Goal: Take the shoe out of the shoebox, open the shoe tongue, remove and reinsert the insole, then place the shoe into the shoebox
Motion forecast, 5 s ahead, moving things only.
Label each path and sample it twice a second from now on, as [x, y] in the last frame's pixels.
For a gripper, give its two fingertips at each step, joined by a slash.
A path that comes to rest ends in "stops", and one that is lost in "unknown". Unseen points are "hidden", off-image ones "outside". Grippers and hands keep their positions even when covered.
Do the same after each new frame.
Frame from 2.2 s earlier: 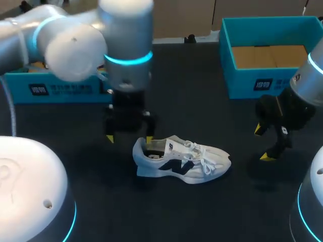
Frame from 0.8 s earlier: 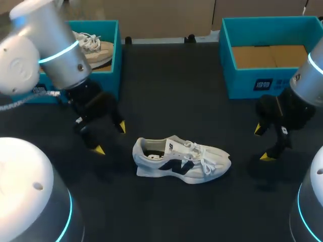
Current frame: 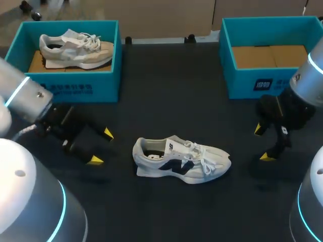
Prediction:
robot's left gripper: [111, 141]/[102, 162] [106, 140]/[97, 160] [100, 141]/[95, 160] [100, 145]/[95, 165] [114, 148]/[110, 170] [120, 147]/[116, 169] [129, 148]/[127, 169] [136, 147]/[135, 168] [141, 148]/[140, 169] [145, 148]/[143, 170] [149, 148]/[148, 170]

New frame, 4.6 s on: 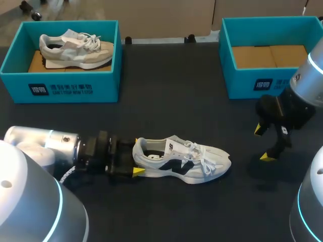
robot's left gripper: [145, 148]/[144, 170] [150, 147]/[149, 169] [154, 149]/[153, 172] [158, 149]/[156, 172] stops
robot's right gripper: [263, 159]/[258, 136] [263, 159]/[258, 136] [263, 159]/[258, 136] [263, 159]/[258, 136] [263, 159]/[258, 136] [263, 159]/[258, 136] [248, 157]/[250, 134] [219, 161]/[224, 137] [202, 164]/[209, 140] [184, 168]/[197, 146] [182, 162]/[205, 145]

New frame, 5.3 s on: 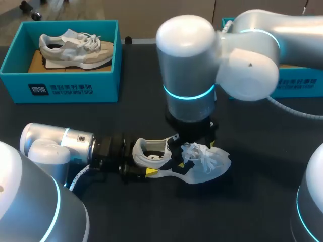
robot's right gripper: [183, 165]/[206, 148] [174, 150]/[204, 144] [165, 149]/[195, 146] [157, 147]/[185, 143] [159, 152]/[186, 146] [164, 155]/[189, 147] [172, 154]/[198, 147] [178, 149]/[205, 145] [185, 151]/[196, 151] [182, 150]/[194, 150] [193, 148]/[193, 148]

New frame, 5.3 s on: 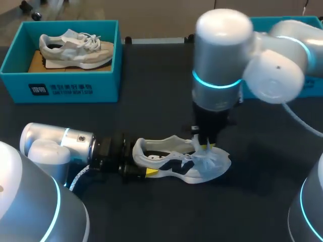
robot's right gripper: [204, 148]/[205, 148] [222, 152]/[222, 151] [223, 152]/[233, 153] [199, 141]/[224, 137] [176, 141]/[197, 127] [171, 140]/[192, 122] [161, 141]/[171, 118] [157, 139]/[158, 134] [161, 145]/[161, 145] [164, 145]/[164, 145] [168, 151]/[168, 151]

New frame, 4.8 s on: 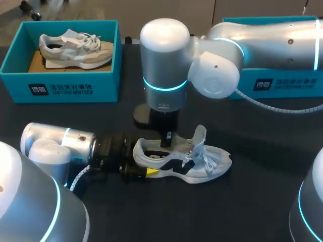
robot's right gripper: [167, 148]/[167, 148] [169, 155]/[169, 155] [176, 158]/[176, 153] [177, 163]/[178, 153] [177, 166]/[178, 157] [176, 166]/[178, 158] [176, 168]/[178, 158] [175, 171]/[177, 161] [175, 170]/[176, 164] [174, 168]/[175, 166] [177, 161]/[178, 160]

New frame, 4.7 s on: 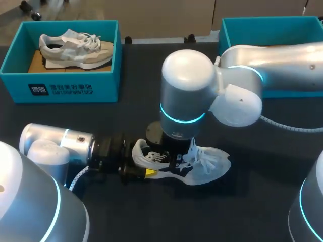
black insole with white logo: [182, 162] [183, 158] [181, 157] [180, 157] [180, 157] [181, 158] [181, 158] [180, 158] [178, 156] [174, 154] [169, 152]
robot's right gripper: [175, 165]/[175, 163] [180, 160]/[180, 159] [179, 159]/[179, 146] [173, 153]/[174, 142] [167, 157]/[169, 142] [167, 158]/[169, 146] [170, 159]/[171, 153] [170, 153]/[170, 153] [174, 149]/[174, 149] [168, 146]/[168, 146] [163, 147]/[161, 140]

